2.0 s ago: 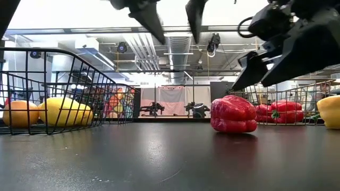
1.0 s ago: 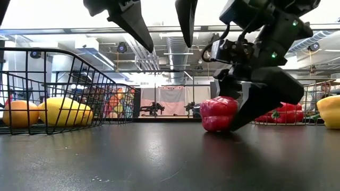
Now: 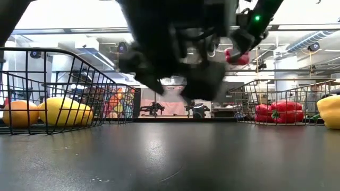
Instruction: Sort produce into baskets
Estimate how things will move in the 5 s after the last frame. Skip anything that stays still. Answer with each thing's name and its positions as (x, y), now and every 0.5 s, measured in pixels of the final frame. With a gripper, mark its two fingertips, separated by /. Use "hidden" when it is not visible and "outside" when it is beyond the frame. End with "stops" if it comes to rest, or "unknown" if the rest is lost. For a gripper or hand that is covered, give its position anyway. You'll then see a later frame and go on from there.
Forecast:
wrinkled red bell pepper: (237, 56) (261, 80) (265, 98) (262, 110) stops
red bell pepper with green stem: (287, 112) (287, 112) (293, 110) stops
left gripper: (162, 94)/(189, 104) (143, 81)/(155, 88) (123, 74)/(132, 79) (114, 79)/(124, 83) (120, 69)/(127, 73) (149, 38)/(158, 38) (174, 36)/(181, 31) (199, 33)/(205, 24) (210, 25)/(215, 7) (234, 34)/(243, 12) (250, 43)/(260, 19)
right gripper: (228, 56)/(232, 63) (253, 84)/(269, 79) (256, 103)/(274, 99) (253, 106)/(272, 103) (246, 76)/(261, 79) (233, 19)/(242, 20) outside outside outside outside outside

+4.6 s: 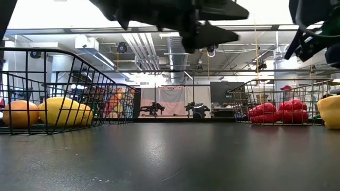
yellow bell pepper: (335, 112) (335, 112) (334, 112) (333, 111) (332, 110) (276, 92) (234, 90) (215, 106) (207, 110) stops
left gripper: (239, 37)/(249, 14) (253, 45)/(263, 20) (263, 51)/(274, 25) (261, 51)/(274, 27) (259, 51)/(273, 29) (220, 36)/(228, 16) (194, 32)/(198, 15) (182, 43)/(186, 29) (173, 46)/(178, 34) (179, 47)/(188, 33) (187, 53)/(198, 38)
right gripper: outside outside (338, 101)/(339, 107) (338, 106)/(339, 112) (339, 110)/(339, 117) (284, 91)/(290, 97) (242, 90)/(249, 96) (227, 113)/(231, 120) (226, 117)/(230, 125) (232, 103)/(236, 108) (239, 87)/(242, 91)

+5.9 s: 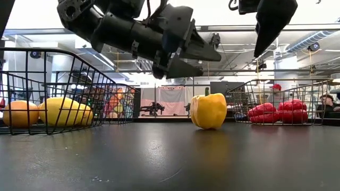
yellow bell pepper: (208, 111) (208, 111) (209, 111) (211, 110) (213, 104) (192, 39) (135, 44) (106, 82) (98, 103) (97, 111) (99, 112)
left gripper: (203, 73)/(221, 59) (201, 86)/(220, 77) (201, 96)/(219, 92) (211, 108)/(231, 109) (211, 108)/(229, 110) (188, 47)/(207, 39) (126, 48)/(146, 46) (97, 85)/(116, 86) (85, 106)/(108, 108) (86, 101)/(110, 101) (120, 52)/(134, 42)
right gripper: (254, 56)/(257, 58) (263, 58)/(266, 60) (265, 62)/(268, 64) (262, 62)/(264, 64) (261, 62)/(264, 64) (270, 68)/(273, 70) (267, 71)/(271, 74) (262, 71)/(266, 73) (266, 71)/(270, 74) (267, 66)/(272, 72) (269, 29)/(281, 59)

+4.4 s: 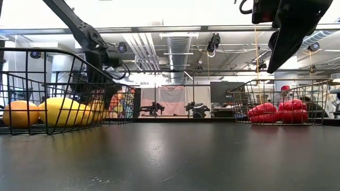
yellow bell pepper: hidden hidden hidden hidden hidden hidden hidden hidden (320, 56) (209, 101) (214, 107)
left gripper: (81, 108)/(107, 109) (116, 58)/(131, 50) (139, 28)/(145, 9) (140, 31)/(140, 8) (138, 36)/(138, 14) (136, 39)/(136, 18) (135, 43)/(135, 22) (124, 35)/(126, 23) (111, 26)/(116, 24) (103, 28)/(107, 27) (114, 31)/(119, 29)
right gripper: (267, 71)/(270, 74) (269, 34)/(279, 61) (291, 7)/(305, 31) outside outside outside outside outside (289, 56)/(332, 51) (188, 105)/(218, 96) (190, 105)/(220, 96)

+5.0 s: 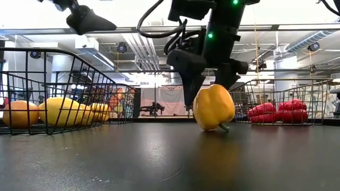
yellow bell pepper: (99, 112) (99, 112) (99, 112) (99, 112) (99, 112) (99, 112) (99, 112) (104, 112) (110, 112) stops
yellow bell pepper: (214, 107) (214, 107) (214, 107) (214, 107) (173, 102) (132, 97) (91, 92) (83, 110) (85, 113) stops
left gripper: (112, 29)/(117, 28) (143, 53)/(152, 52) (174, 78)/(188, 77) (205, 102)/(224, 102) (163, 100)/(183, 99) (122, 98)/(143, 97) (81, 95)/(102, 94) (80, 86)/(103, 85) (107, 48)/(119, 37) (104, 19)/(112, 17) (106, 6)/(109, 0)
right gripper: (188, 107)/(219, 98) (220, 77)/(242, 72) (252, 47)/(266, 46) (284, 17)/(289, 20) (271, 19)/(276, 21) (258, 20)/(262, 23) (245, 22)/(249, 24) (215, 14)/(221, 29) (197, 11)/(201, 22) (187, 11)/(207, 20) (238, 8)/(252, 23)

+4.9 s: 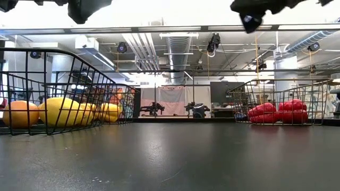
left gripper: (106, 3)/(112, 0) (103, 18)/(97, 0) (97, 43)/(86, 19) (94, 56)/(83, 35) (95, 60)/(85, 43) (95, 64)/(87, 49) stops
right gripper: (231, 7)/(246, 21) (267, 9)/(275, 31) (278, 29)/(285, 48) (269, 48)/(284, 62) (266, 52)/(285, 66) (266, 51)/(284, 65) (287, 42)/(280, 55) (284, 42)/(280, 53) (271, 45)/(283, 59) stops

